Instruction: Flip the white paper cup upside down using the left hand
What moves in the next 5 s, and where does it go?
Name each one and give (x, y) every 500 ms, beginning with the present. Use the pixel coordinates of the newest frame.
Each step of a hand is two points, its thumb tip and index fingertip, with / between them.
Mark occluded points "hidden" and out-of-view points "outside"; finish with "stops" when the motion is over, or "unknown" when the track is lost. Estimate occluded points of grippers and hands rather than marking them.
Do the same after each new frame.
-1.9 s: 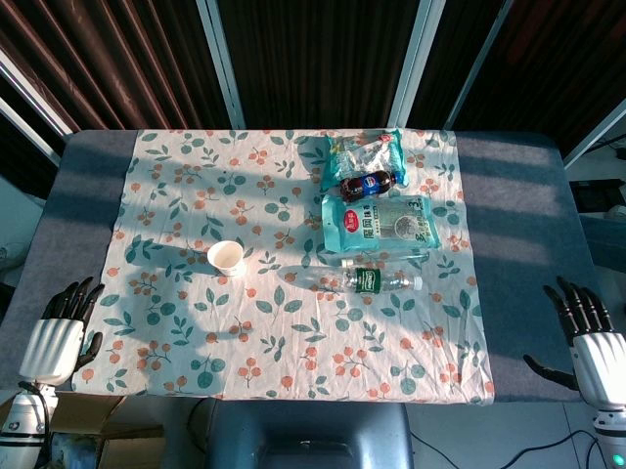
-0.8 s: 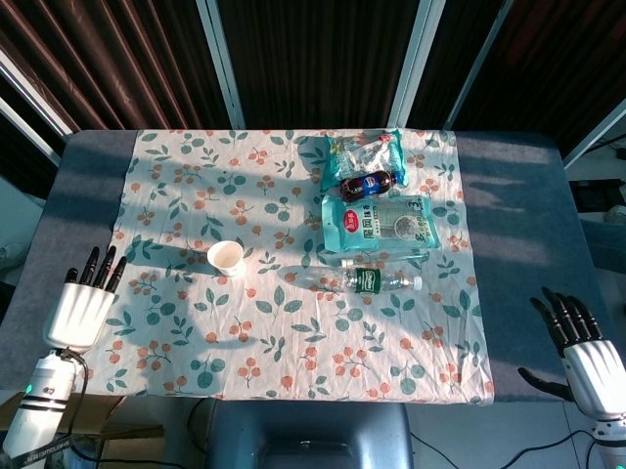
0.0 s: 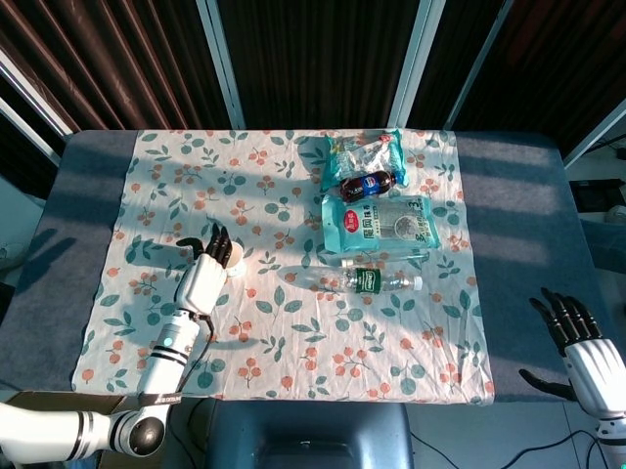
white paper cup: (227, 258) (227, 258) (227, 258) (226, 258) (227, 257) (226, 257) (219, 259) (207, 263) (199, 266) (197, 265) (200, 259)
left robot hand: (178, 243)/(229, 241) (204, 248)/(251, 247) (217, 249)/(263, 250) (210, 246)/(255, 245) (209, 248)/(255, 242) (207, 250)/(256, 237) (198, 257)/(244, 235) (186, 269)/(214, 235) (176, 274)/(194, 239) (169, 268)/(190, 240) (174, 258)/(207, 234)
right robot hand: (520, 371)/(531, 299) (521, 370)/(532, 298) (522, 370)/(533, 297) (521, 370)/(531, 297) (519, 372)/(526, 299) (517, 373)/(522, 300) (516, 373)/(520, 301) (516, 373)/(519, 300) stops

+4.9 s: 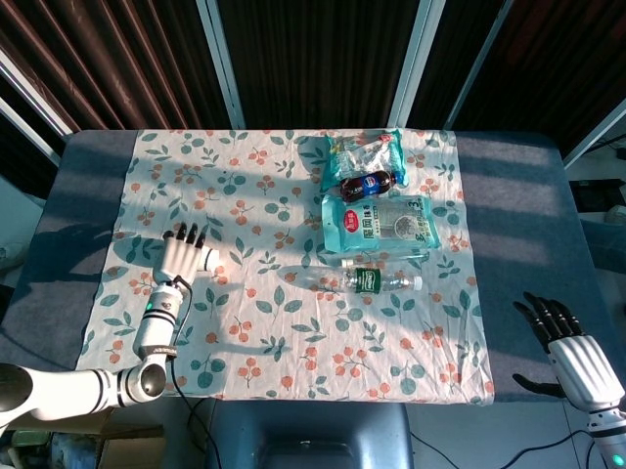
left robot hand: (171, 259)/(203, 234) (182, 256)/(218, 236) (181, 259)/(211, 236) (180, 262)/(206, 235) (181, 266)/(205, 240) (181, 269)/(203, 239) (184, 272)/(197, 236) (194, 276)/(197, 240) (204, 280)/(204, 244) (197, 281)/(198, 242) (169, 276)/(176, 234)

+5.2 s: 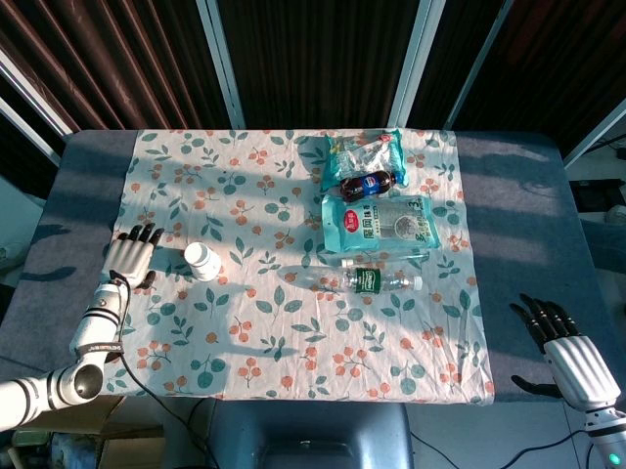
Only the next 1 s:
left robot hand: (153, 274)/(162, 230) (117, 287)/(132, 240) (79, 314)/(81, 265)
right robot hand: (512, 378)/(511, 305) (515, 369)/(521, 298) (514, 360)/(524, 289)

